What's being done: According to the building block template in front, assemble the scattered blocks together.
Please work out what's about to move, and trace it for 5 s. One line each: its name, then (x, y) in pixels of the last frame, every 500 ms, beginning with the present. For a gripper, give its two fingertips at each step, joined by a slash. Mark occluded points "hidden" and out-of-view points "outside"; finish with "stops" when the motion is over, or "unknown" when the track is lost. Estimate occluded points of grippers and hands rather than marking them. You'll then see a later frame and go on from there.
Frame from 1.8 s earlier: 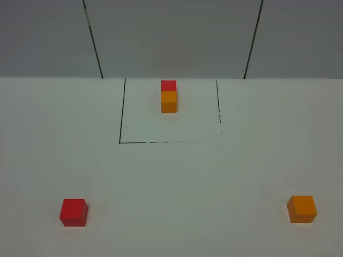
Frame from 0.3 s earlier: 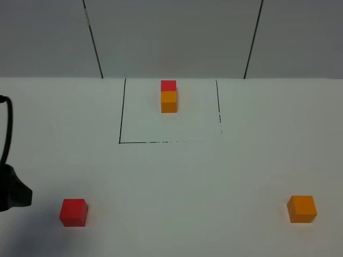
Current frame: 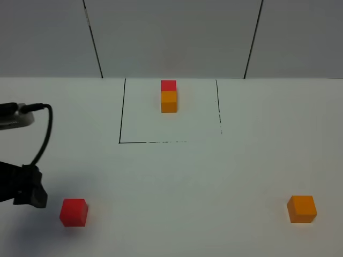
red cube: (74, 213) (74, 213) (74, 213) (74, 213) (74, 213) (74, 213) (74, 213) (74, 213) (74, 213) (65, 206) (65, 193)
left gripper: (41, 206)/(0, 208) (71, 208)/(18, 209) (84, 209)/(32, 211) (89, 216)/(39, 218) (95, 219)/(45, 222) (97, 221)/(50, 223) (97, 222)/(52, 225) (96, 222)/(53, 224) (89, 222)/(58, 223) (76, 216)/(51, 212) (72, 203)/(54, 190)

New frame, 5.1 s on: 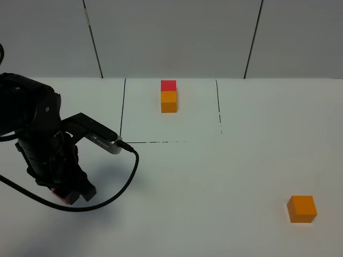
red cube: (65, 191) (80, 171) (94, 155) (142, 158) (162, 174) (170, 177) (176, 177) (180, 177) stops
left gripper: (72, 201)/(55, 186) (84, 181)/(72, 169) (93, 169)/(89, 152) (142, 172)/(141, 154) (162, 187)/(162, 169) (168, 190)/(169, 171) (172, 191)/(174, 172) (175, 193)/(176, 172) (175, 200)/(177, 165) (181, 190)/(178, 153) (147, 146)/(123, 116)

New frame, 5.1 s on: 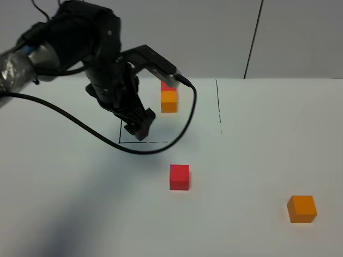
left gripper: (140, 138)/(111, 109) (68, 125)/(26, 105) outside outside outside outside outside outside outside outside outside

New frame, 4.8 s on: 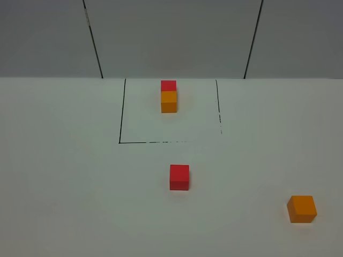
orange cube: (302, 209) (302, 209) (302, 209) (302, 209) (302, 209) (302, 209) (295, 200) (277, 176) (259, 153) (225, 167) (207, 175)
right gripper: outside outside (303, 199)/(342, 201) (276, 203)/(328, 205) (279, 212)/(330, 209) (280, 217)/(328, 215) (278, 211)/(316, 207) (270, 189)/(289, 177) (262, 166)/(261, 148) (227, 178)/(226, 161) (208, 186)/(208, 168)

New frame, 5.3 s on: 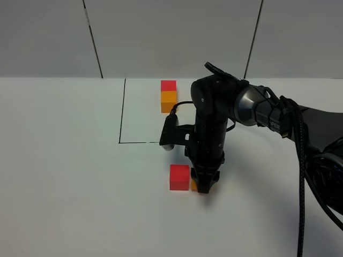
right gripper: (203, 189)/(203, 171) (201, 189)/(202, 171) (200, 189)/(202, 171) (200, 187)/(204, 162) (200, 184)/(205, 153) (229, 144)/(252, 120) (279, 92)/(330, 86) (307, 127)/(342, 121) (283, 152)/(310, 138) (240, 172)/(258, 148) (198, 193)/(206, 159)

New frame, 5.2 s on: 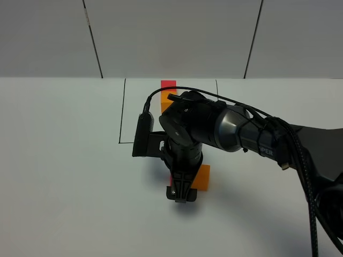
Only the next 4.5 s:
red cube: (181, 176) (181, 176) (181, 176) (180, 179) (180, 179) (185, 170) hidden hidden hidden hidden
orange cube: (199, 177) (199, 177) (199, 177) (199, 182) (199, 183) (201, 180) (182, 192) (168, 189) (174, 186) (175, 185)
right gripper: (181, 201)/(185, 163) (183, 205)/(186, 166) (184, 207)/(186, 168) (184, 198)/(187, 175) (183, 195)/(188, 176) (184, 183)/(197, 167) (168, 192)/(190, 182) (156, 187)/(180, 183) (162, 186)/(185, 183) (152, 187)/(193, 181)

